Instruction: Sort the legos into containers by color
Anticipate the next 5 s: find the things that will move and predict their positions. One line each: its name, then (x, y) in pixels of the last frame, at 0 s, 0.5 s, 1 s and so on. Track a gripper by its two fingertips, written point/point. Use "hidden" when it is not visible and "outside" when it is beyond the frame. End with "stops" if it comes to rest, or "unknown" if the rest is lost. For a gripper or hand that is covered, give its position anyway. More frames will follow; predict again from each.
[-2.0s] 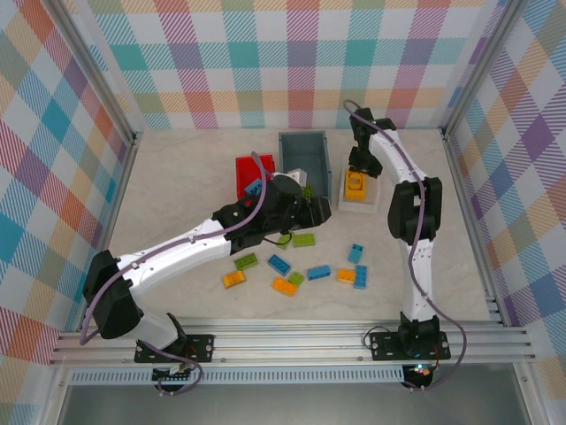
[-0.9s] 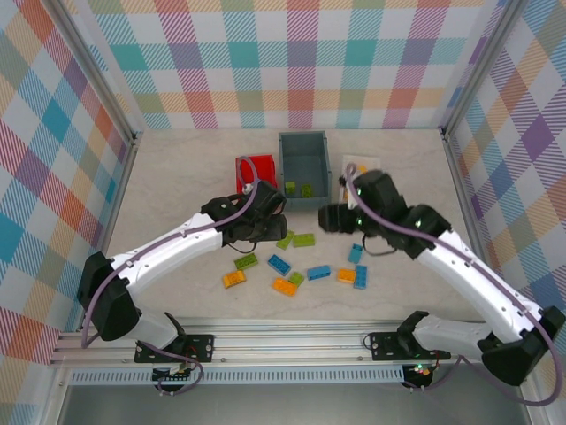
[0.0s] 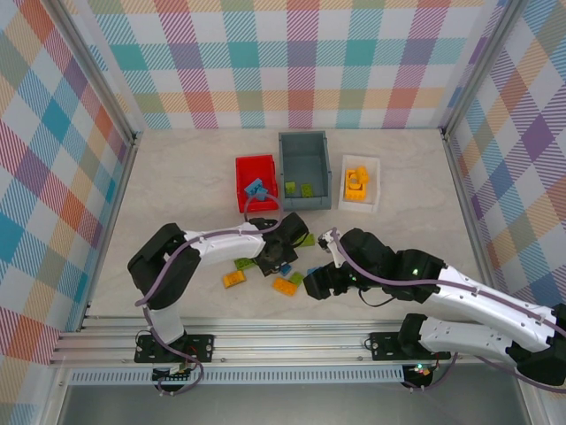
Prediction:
blue lego brick: (280, 266) (277, 255) hidden (259, 179) stops
orange lego brick: (233, 279) (233, 279) (233, 279) (233, 279) (233, 279) (233, 279) (233, 279) hidden hidden hidden (289, 185)
robot's left gripper: (271, 266)/(286, 258) (272, 249)/(279, 245) (240, 170)/(248, 167) (253, 169)/(261, 166) (247, 169)/(263, 165) (213, 185)/(230, 178) (177, 238)/(191, 229) (150, 239)/(164, 228) (129, 244)/(142, 230) (137, 244)/(150, 230) (190, 230)/(205, 218)
robot's right gripper: (305, 282)/(325, 270) (304, 278)/(323, 267) (271, 240)/(292, 229) (265, 217)/(288, 210) (265, 218)/(288, 211) (267, 234)/(288, 225) (242, 303)/(253, 280) (226, 295)/(231, 270) (230, 292)/(230, 269) (233, 283)/(233, 273) (282, 199)/(290, 192)

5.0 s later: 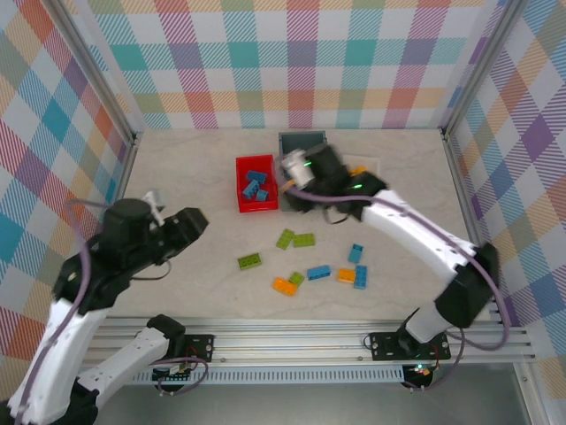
orange lego brick: (289, 185) (367, 189) (367, 192) stops
blue lego brick: (318, 273) (318, 273) (318, 273) (318, 273) (318, 273) (318, 273) hidden hidden hidden hidden (266, 185)
robot's left gripper: (192, 229)/(207, 218) (287, 241)/(303, 237) (290, 232)/(306, 228) (285, 230)/(301, 226) (283, 236)/(301, 234) (304, 262)/(317, 276) (313, 265)/(322, 281) (309, 255)/(313, 261) (249, 182)/(256, 181) (257, 177)/(267, 175) (247, 173)/(262, 169)
robot's right gripper: (286, 197)/(294, 190) (361, 188)/(371, 188) (361, 180)/(376, 181) (356, 167)/(373, 167) (357, 177)/(379, 178) (355, 242)/(374, 251) (358, 240)/(377, 251) (356, 238)/(373, 246) (276, 248)/(296, 236) (254, 230)/(276, 217) (281, 230)/(304, 219)

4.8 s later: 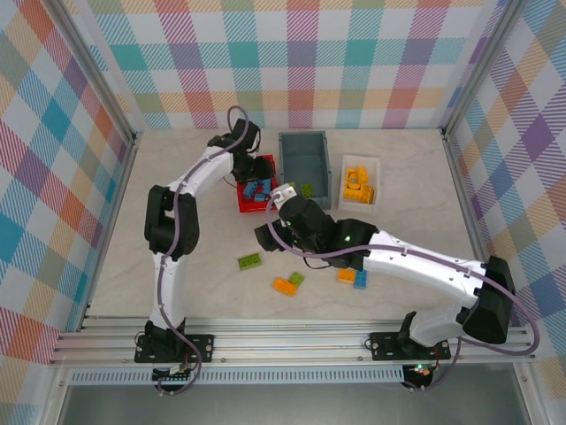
green lego brick: hidden hidden (304, 240) hidden hidden (302, 185) (314, 188) stops
robot's left gripper: (253, 179)/(267, 176) (244, 180)/(261, 175) (237, 232)/(253, 229) (223, 235)/(240, 231) (235, 228)/(254, 223) (248, 215)/(266, 210) (246, 215)/(265, 210) (239, 223)/(259, 219) (253, 249)/(274, 249) (306, 261)/(327, 268) (344, 252)/(368, 260)
robot's right gripper: (260, 228)/(283, 216) (302, 244)/(324, 228) (297, 250)/(310, 229) (303, 244)/(309, 235) (303, 195)/(313, 190) (303, 182)/(314, 179) (305, 184)/(319, 180) (308, 143)/(330, 140) (326, 227)/(348, 223) (369, 232)/(394, 235) (397, 229)/(425, 236)

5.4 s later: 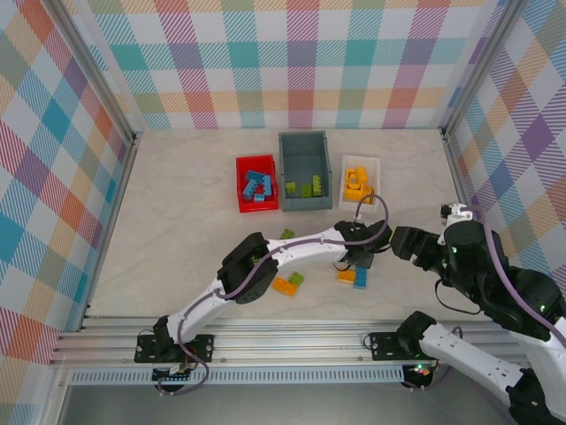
orange lego brick: (284, 286) (284, 286) (284, 286) (284, 286) (284, 286) (284, 286) (284, 286) (283, 282) (297, 259) (321, 225) (345, 191)
robot's left gripper: (349, 251)/(360, 255) (320, 227)/(329, 229) (250, 183)/(259, 182) (247, 177)/(260, 175) (239, 165)/(258, 160) (197, 225)/(216, 216) (158, 271)/(174, 259) (161, 270)/(177, 257) (206, 251)/(221, 240) (304, 234)/(325, 233) (320, 230)/(342, 234)
robot's right gripper: (395, 230)/(424, 237) (353, 236)/(377, 234) (284, 224)/(306, 217) (277, 219)/(299, 213) (286, 233)/(309, 224) (278, 298)/(294, 278) (276, 295)/(287, 275) (279, 289)/(284, 279) (308, 211)/(318, 206) (355, 177)/(365, 179) (346, 172)/(362, 174)

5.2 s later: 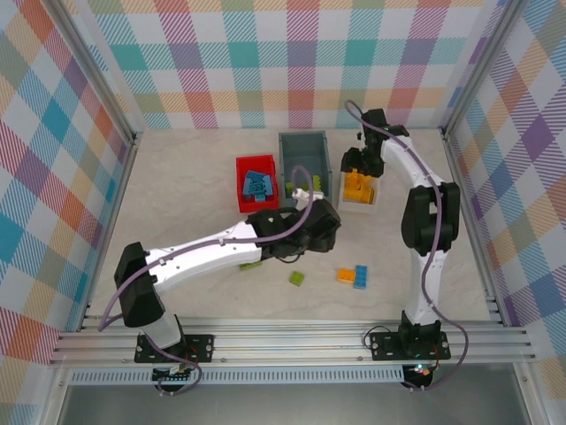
green lego brick: (249, 261) (249, 261) (249, 261) hidden hidden hidden (302, 175) stops
robot's left gripper: (302, 228)/(326, 231) (240, 243)/(263, 254) (243, 251)/(261, 268) (248, 256)/(255, 262) (288, 181)/(297, 183) (300, 172)/(308, 173) (297, 168)/(315, 167) (293, 140)/(313, 138) (250, 217)/(269, 214) (239, 233)/(257, 230) (234, 237)/(252, 233)
robot's right gripper: (347, 170)/(364, 173) (320, 202)/(342, 200) (318, 251)/(339, 250) (319, 252)/(339, 252) (313, 219)/(334, 217) (319, 178)/(339, 178) (324, 192)/(345, 192) (338, 208)/(360, 210) (323, 249)/(346, 248) (330, 282)/(352, 270) (343, 276)/(362, 264)

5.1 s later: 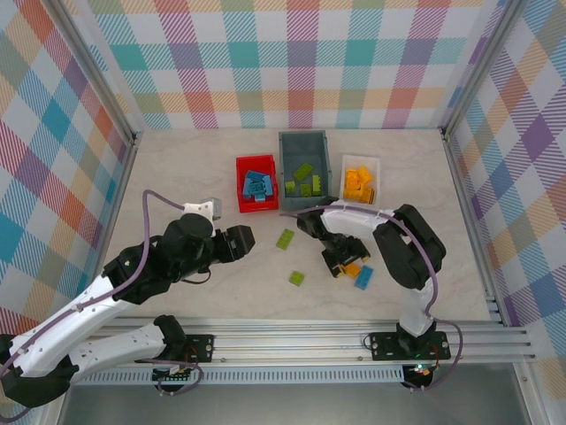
orange lego brick: (351, 269) (355, 243) (359, 217) (363, 190) (359, 193) (353, 191) stops
robot's left gripper: (234, 237)/(252, 233) (243, 243)/(260, 240) (274, 252)/(292, 252) (309, 240)/(329, 243) (314, 242)/(335, 246) (319, 247)/(341, 253) (353, 272)/(377, 285) (356, 274)/(368, 282) (320, 242)/(330, 246) (275, 196)/(286, 196) (240, 162)/(249, 159)
robot's right gripper: (345, 272)/(363, 261) (345, 268)/(357, 264) (352, 233)/(361, 233) (357, 187)/(366, 188) (356, 189)/(366, 191) (355, 175)/(371, 179) (386, 168)/(408, 176) (401, 200)/(423, 209) (375, 203)/(394, 208) (311, 204)/(329, 200) (270, 209)/(288, 204)

